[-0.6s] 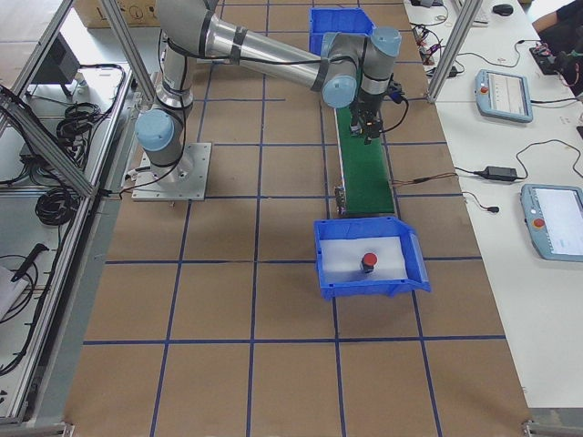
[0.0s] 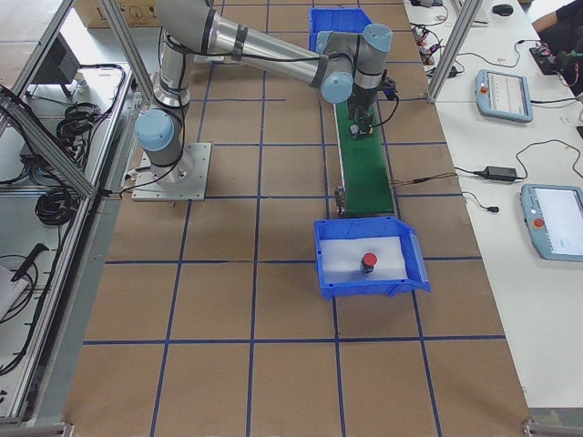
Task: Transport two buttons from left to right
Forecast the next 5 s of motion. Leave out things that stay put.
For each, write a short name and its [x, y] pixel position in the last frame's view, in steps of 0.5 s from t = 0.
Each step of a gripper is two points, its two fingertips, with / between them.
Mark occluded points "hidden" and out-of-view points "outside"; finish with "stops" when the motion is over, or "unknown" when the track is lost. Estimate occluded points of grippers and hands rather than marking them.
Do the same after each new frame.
yellow-capped push button: [359, 130] [360, 133] [360, 135] [361, 138] [362, 142] [363, 145] [369, 167] [376, 190] [372, 216] [367, 240] [372, 242]
robot's right gripper: [351, 120]/[358, 137] [352, 121]/[360, 138] [358, 122]/[366, 138] [356, 129]/[365, 145] [357, 136]/[365, 153] [358, 139]/[364, 155] [363, 150]/[366, 158] [372, 183]/[375, 194] [364, 226]/[368, 239] [358, 237]/[362, 250] [363, 244]/[368, 256]

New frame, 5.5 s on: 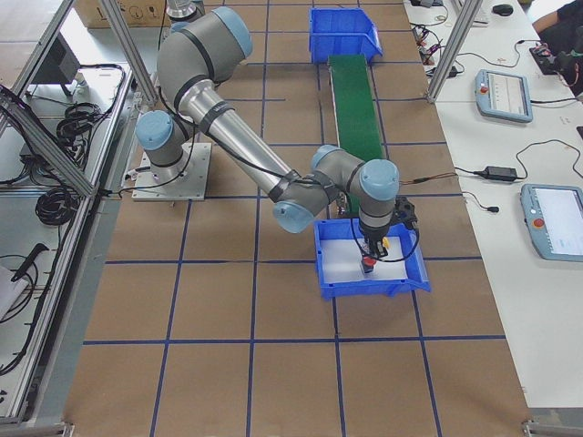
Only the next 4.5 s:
yellow-capped push button: [377, 245] [380, 249] [382, 252] [383, 256] [388, 258] [394, 260] stops
robot's right gripper: [369, 246]/[374, 258] [372, 250]/[378, 262] [371, 251]/[377, 263] [373, 253]/[379, 265] [372, 247]/[383, 270] [368, 231]/[381, 256] [348, 169]/[363, 194] [328, 120]/[340, 143] [323, 81]/[330, 102] [318, 56]/[320, 74]

